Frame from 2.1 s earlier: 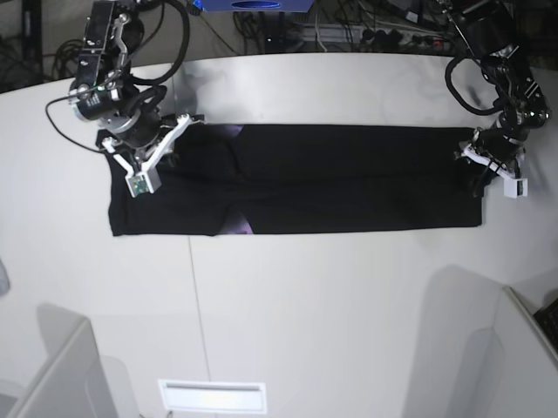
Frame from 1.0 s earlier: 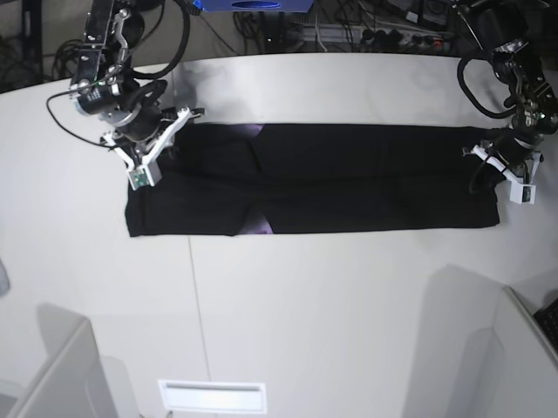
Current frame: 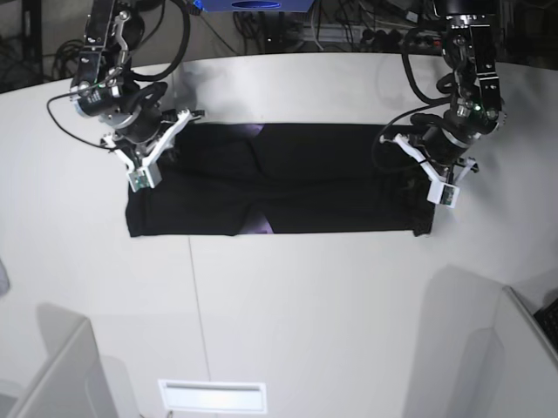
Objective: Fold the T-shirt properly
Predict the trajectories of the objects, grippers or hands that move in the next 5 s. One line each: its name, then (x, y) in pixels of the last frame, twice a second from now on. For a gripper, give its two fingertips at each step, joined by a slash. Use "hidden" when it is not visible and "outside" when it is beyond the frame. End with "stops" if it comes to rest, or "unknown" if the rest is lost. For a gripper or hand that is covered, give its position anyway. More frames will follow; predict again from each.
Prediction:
black printed T-shirt: (281, 179) (270, 179) (267, 179) (263, 179) (259, 179) (257, 179) (256, 178) (255, 178) (254, 178) stops
robot's left gripper: (400, 189)/(397, 188) (357, 183)/(354, 182) (340, 192)/(337, 191) (316, 192)/(313, 190) (296, 195)/(293, 193) (293, 191)/(289, 189) (293, 191)/(289, 189) (295, 191)/(259, 176) (265, 189)/(229, 169) (395, 189)/(393, 189) (456, 176)/(456, 176)
robot's right gripper: (181, 164)/(180, 164) (180, 172)/(179, 172) (180, 173)/(179, 173) (162, 173)/(162, 173) (161, 175)/(161, 175) (161, 178)/(161, 178) (161, 178)/(160, 178) (161, 178)/(160, 178) (160, 180)/(160, 180) (154, 204)/(122, 202) (134, 199)/(115, 188)

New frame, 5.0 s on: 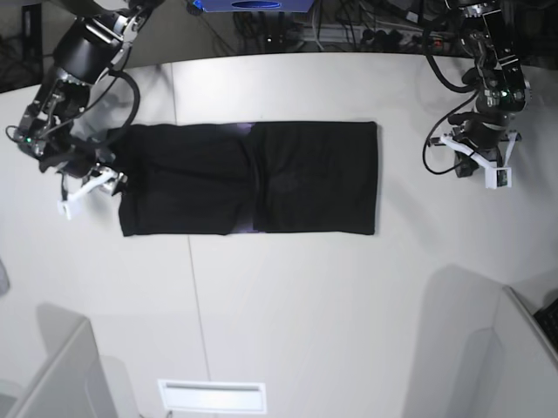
black printed T-shirt: (249, 179) (249, 179) (246, 178) (233, 178) (249, 184) (266, 184) (279, 183) (290, 181) (300, 181) stops
robot's left gripper: (456, 176)/(456, 176) (445, 177)/(445, 177) (390, 185)/(389, 185) (362, 179)/(362, 179) (380, 180)/(380, 180) (388, 183)/(388, 183) stops
robot's right gripper: (134, 199)/(115, 188) (165, 197)/(145, 188) (148, 185)/(145, 184) (139, 201)/(136, 200) (164, 220)/(160, 220) (212, 217)/(208, 217) (249, 211)/(245, 211) (273, 211)/(269, 211) (323, 201)/(319, 201) (325, 191)/(321, 192) (326, 188)/(322, 189)

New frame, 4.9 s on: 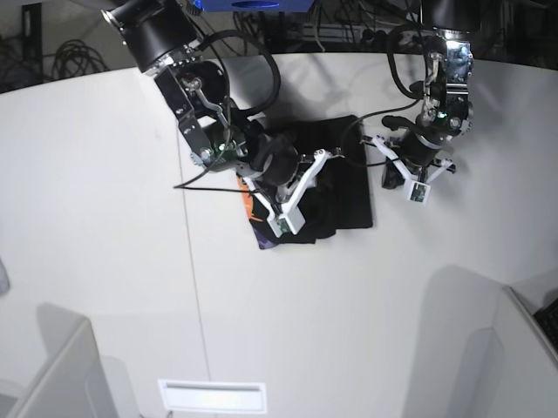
robot's left gripper: (384, 183)/(384, 183) (384, 180)/(384, 180) (422, 150)/(422, 150) (465, 143)/(465, 143) (465, 143)/(465, 143) (460, 142)/(460, 142) (417, 148)/(417, 148) (416, 157)/(380, 154) (383, 179)/(346, 171) (362, 176)/(329, 172) (339, 174)/(332, 172)
robot's right gripper: (328, 192)/(324, 193) (332, 190)/(323, 191) (337, 189)/(320, 191) (349, 190)/(321, 194) (400, 162)/(373, 173) (372, 189)/(344, 201) (263, 209)/(263, 209) (257, 202)/(257, 202) (257, 192)/(257, 192) (227, 183)/(227, 183) (179, 174)/(179, 174)

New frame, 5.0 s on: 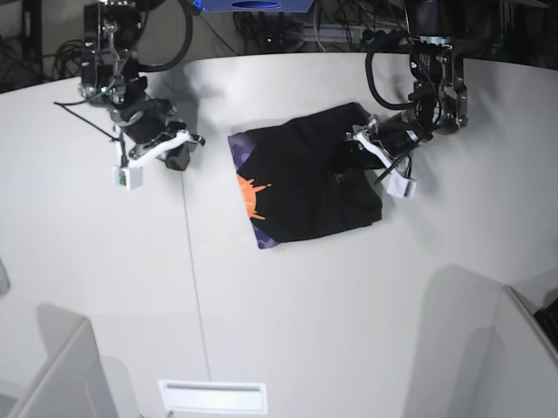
black printed T-shirt: (306, 176) (305, 179) (292, 169) (270, 161) (248, 152) (238, 147) (227, 149) (230, 152) (234, 157) (236, 162) (236, 163)
robot's left gripper: (339, 174)/(332, 172) (336, 176)/(331, 173) (324, 181)/(321, 176) (308, 191)/(307, 184) (267, 183)/(268, 177) (253, 183)/(254, 176) (231, 184)/(233, 178) (234, 195)/(236, 189) (233, 215)/(241, 187) (199, 283)/(201, 234) (277, 295)/(276, 290)
robot's right gripper: (179, 174)/(179, 174) (149, 159)/(149, 159) (121, 133)/(121, 133) (112, 121)/(112, 121) (115, 118)/(115, 118) (116, 121)/(116, 121) (146, 125)/(145, 125) (171, 121)/(171, 121) (167, 118)/(167, 118) (168, 118)/(167, 118) (136, 111)/(136, 111)

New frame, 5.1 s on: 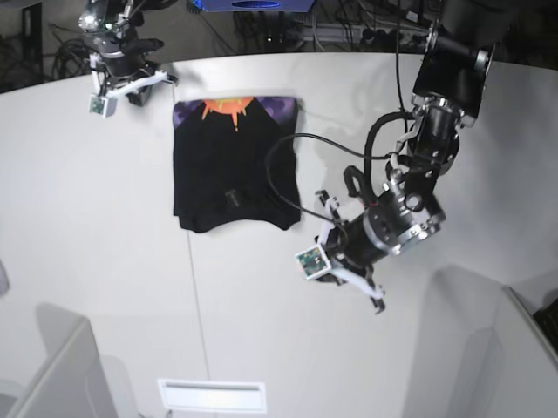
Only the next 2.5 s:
robot's left gripper: (307, 277)/(307, 277) (368, 162)/(368, 162) (371, 69)/(371, 69) (375, 2)/(374, 2) outside outside
robot's right gripper: (136, 109)/(136, 109) (127, 113)/(127, 113) (112, 80)/(112, 80) (140, 12)/(140, 12) outside outside

